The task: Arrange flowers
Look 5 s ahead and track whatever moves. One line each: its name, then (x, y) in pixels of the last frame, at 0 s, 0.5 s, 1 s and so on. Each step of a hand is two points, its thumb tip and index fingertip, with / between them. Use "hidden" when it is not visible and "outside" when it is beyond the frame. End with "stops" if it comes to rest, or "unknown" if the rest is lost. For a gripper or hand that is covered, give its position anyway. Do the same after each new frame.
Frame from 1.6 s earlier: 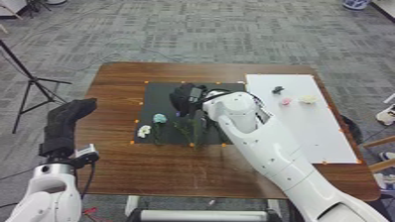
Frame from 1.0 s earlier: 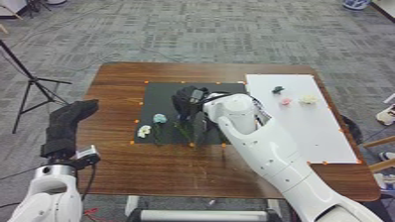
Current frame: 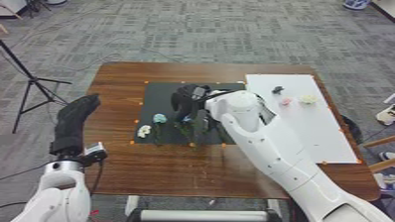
pink flower head: (286, 101) (286, 101) (286, 101) (286, 102) (288, 103) hidden (262, 66) (223, 87) (200, 104) (201, 114) (199, 117)
left robot hand: (91, 108)/(98, 95) (86, 109)/(94, 96) (81, 109)/(89, 97) (78, 110)/(86, 98) stops
right robot hand: (176, 120)/(175, 110) (214, 111)/(214, 100) (253, 102)/(254, 91) (284, 98)/(285, 86) (284, 109)/(286, 99) (278, 98)/(279, 92) (262, 68)/(264, 62) (222, 89)/(223, 82) (199, 107)/(199, 99) (198, 119)/(200, 110) (194, 120)/(199, 112)

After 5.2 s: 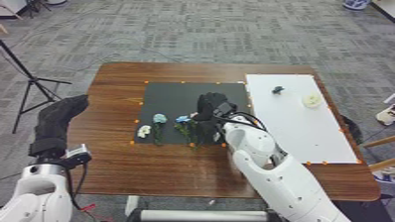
large cream flower head: (312, 100) (312, 100) (312, 100) (312, 100) (312, 100) (312, 100) (317, 102) (309, 90) (271, 95) (234, 100) (213, 104)
right robot hand: (192, 118)/(199, 111) (192, 117)/(199, 110) (214, 95)/(219, 86) (263, 83)/(269, 66) (294, 93)/(299, 72) (301, 114)/(303, 94) (315, 115)/(312, 99) (302, 93)/(302, 84) (266, 98)/(265, 89) (230, 102)/(229, 94) (210, 104)/(209, 97)

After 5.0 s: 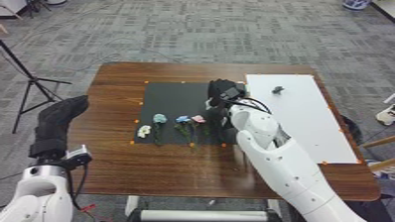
dark teal flower head: (278, 90) (278, 90) (278, 90) (278, 90) (278, 90) hidden (278, 90) (278, 90) (279, 90) (280, 82) (268, 81)
right robot hand: (210, 104)/(209, 97) (209, 99)/(210, 91) (210, 104)/(209, 94) (215, 109)/(214, 97) (220, 105)/(217, 92) (243, 83)/(242, 68) (266, 88)/(265, 75) (275, 95)/(275, 85) (275, 94)/(277, 86) (276, 84)/(278, 77) (264, 81)/(268, 75)

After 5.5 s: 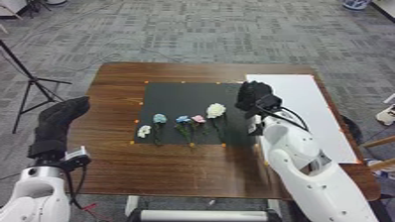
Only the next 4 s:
dark teal flower head: (239, 104) (235, 121) (233, 123) (229, 121) (230, 120) (231, 123) stops
right robot hand: (236, 106)/(239, 99) (232, 121)/(235, 115) (230, 122)/(234, 115) (222, 119)/(233, 112) (228, 115)/(236, 107) (229, 127)/(237, 116) (237, 121)/(243, 111) (260, 105)/(261, 94) (293, 88)/(283, 76)

